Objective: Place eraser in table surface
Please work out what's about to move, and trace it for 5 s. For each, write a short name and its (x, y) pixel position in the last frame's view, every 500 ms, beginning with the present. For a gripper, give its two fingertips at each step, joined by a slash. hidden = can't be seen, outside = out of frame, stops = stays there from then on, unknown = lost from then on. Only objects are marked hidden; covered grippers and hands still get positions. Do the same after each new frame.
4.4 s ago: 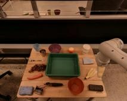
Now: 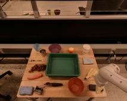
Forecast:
robot's right gripper: (97, 91)/(92, 76) (98, 91)/(94, 76) (99, 92)/(95, 77) (101, 93)/(96, 78) (101, 94)/(95, 79) (101, 94)/(95, 79) (100, 95)/(95, 80) (100, 95)/(95, 81) (100, 95)/(95, 81) (100, 95)/(94, 81) (99, 95)/(93, 80)

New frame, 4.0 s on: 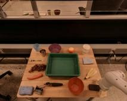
robot's right gripper: (100, 95)/(95, 81) (100, 95)/(94, 81) (99, 95)/(93, 80) (99, 95)/(94, 80) (100, 95)/(94, 80) (101, 94)/(96, 79) (101, 94)/(96, 80) (99, 89)/(97, 85) (98, 87)/(97, 86) (98, 85)/(98, 84) (99, 85)/(99, 84)

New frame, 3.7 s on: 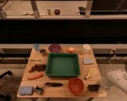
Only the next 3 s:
robot's right gripper: (98, 87)/(97, 86) (98, 86)/(97, 85) (98, 85)/(98, 84) (99, 85)/(99, 84) (101, 91)/(97, 80) (102, 93)/(97, 78) (102, 94)/(97, 78)

